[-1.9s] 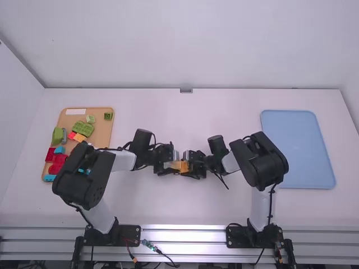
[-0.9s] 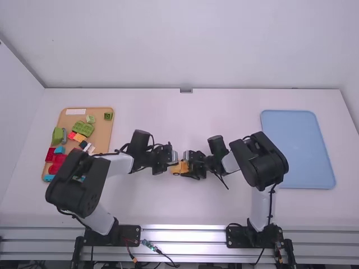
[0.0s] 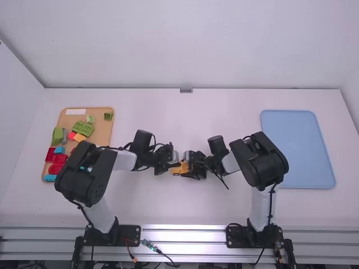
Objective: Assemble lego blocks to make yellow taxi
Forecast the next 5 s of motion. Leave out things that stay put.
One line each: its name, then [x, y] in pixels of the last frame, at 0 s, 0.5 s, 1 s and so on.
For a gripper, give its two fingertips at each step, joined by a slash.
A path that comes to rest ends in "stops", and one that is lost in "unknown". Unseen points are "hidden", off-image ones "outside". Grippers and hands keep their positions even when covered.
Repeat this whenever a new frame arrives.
robot's left gripper: [180, 165]/[180, 165] [180, 166]/[180, 166] [173, 149]/[178, 170] [158, 127]/[169, 150] [152, 130]/[164, 151] [144, 128]/[159, 147] [109, 131]/[133, 135] [77, 125]/[101, 116] [63, 130]/[83, 115] [63, 139]/[76, 125] [76, 144]/[83, 134]
robot's right gripper: [182, 174]/[182, 162] [182, 174]/[182, 162] [182, 175]/[182, 163] [181, 179]/[182, 158] [193, 180]/[196, 160] [217, 164]/[228, 144] [221, 144]/[239, 129] [220, 142]/[238, 127] stops

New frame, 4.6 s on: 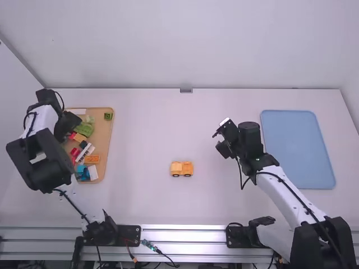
yellow curved lego block: [80, 138] hidden hidden hidden hidden hidden hidden [83, 131] [123, 117] [164, 139] [176, 141]
robot's left gripper: [65, 138]/[76, 125] [76, 144]/[84, 135] [78, 144]/[84, 136] [78, 143]/[84, 135] [79, 142]/[83, 138] [80, 144]/[83, 139] [75, 136]/[79, 132] [80, 127]/[84, 123] [129, 123]/[134, 124] [167, 140]/[170, 145] [177, 141]/[178, 146]
robot's right gripper: [220, 141]/[238, 125] [220, 141]/[238, 126] [220, 141]/[238, 126] [220, 142]/[238, 127] [220, 143]/[238, 127] [213, 147]/[229, 130] [206, 147]/[221, 129] [202, 135]/[220, 120] [192, 130]/[205, 115] [185, 145]/[187, 126] [181, 147]/[180, 136]

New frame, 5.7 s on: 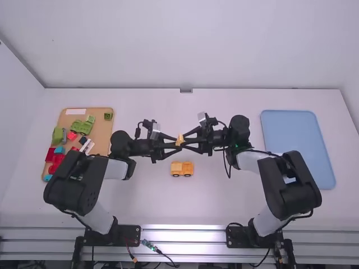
yellow curved lego block: [179, 140] [177, 141] [186, 135] [203, 140] hidden hidden [205, 171] [215, 167] [207, 166] stops
robot's left gripper: [181, 142]/[181, 147] [181, 139]/[181, 149] [179, 137]/[179, 156] [160, 133]/[167, 139] [145, 119]/[159, 129] [144, 111]/[157, 123] stops
robot's right gripper: [181, 144]/[180, 139] [178, 145]/[178, 140] [188, 132]/[189, 128] [203, 143]/[208, 140] [212, 164]/[215, 158] [202, 174]/[206, 169] [201, 167]/[208, 166] [214, 161]/[218, 166] [207, 162]/[209, 168] [206, 160]/[209, 170] [211, 158]/[214, 168]

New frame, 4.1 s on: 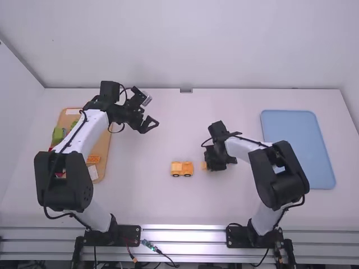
robot's left gripper: [144, 111]/[158, 123] [144, 111]/[158, 123] [145, 111]/[158, 123] [145, 111]/[158, 123] [145, 110]/[158, 123] [143, 112]/[156, 125] [149, 115]/[158, 132] [154, 122]/[162, 139] [170, 139]/[173, 160] [173, 152]/[175, 174] [179, 155]/[180, 177]
robot's right gripper: [206, 161]/[208, 168] [206, 160]/[209, 170] [211, 159]/[214, 165] [217, 164]/[217, 164] [224, 137]/[238, 156] [211, 129]/[233, 131] [204, 142]/[218, 122] [204, 161]/[208, 137] [205, 168]/[209, 146] [203, 171]/[205, 153] [202, 168]/[203, 159]

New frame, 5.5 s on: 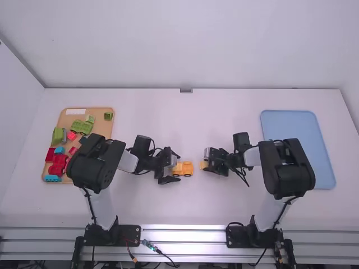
yellow curved lego block: [204, 165] [203, 166] [198, 166] [191, 165] [189, 165] [188, 166] [188, 166] [188, 165] [188, 165] [186, 162] [187, 163]
robot's left gripper: [180, 158]/[180, 179] [182, 160]/[182, 178] [182, 162]/[182, 174] stops
robot's right gripper: [204, 169]/[204, 160] [203, 167]/[204, 162] [197, 167]/[197, 161] [189, 167]/[189, 162] [189, 168]/[189, 163] [187, 168]/[187, 163] [188, 175]/[189, 159] [193, 161]/[193, 161] [186, 167]/[186, 167] [184, 165]/[184, 165] [186, 163]/[186, 163]

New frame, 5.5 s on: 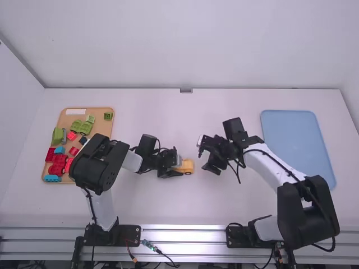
robot's left gripper: [182, 161]/[182, 173] [177, 155]/[179, 174] [162, 146]/[166, 164] [146, 122]/[158, 140] [95, 137]/[116, 126] [93, 156]/[100, 136] [98, 164]/[104, 144] [94, 168]/[101, 148] [94, 166]/[100, 150] [96, 166]/[101, 146] [96, 170]/[101, 150]
robot's right gripper: [203, 167]/[210, 146] [213, 157]/[227, 142] [213, 154]/[229, 139] [212, 150]/[228, 135] [212, 150]/[228, 135] [211, 149]/[228, 134] stops

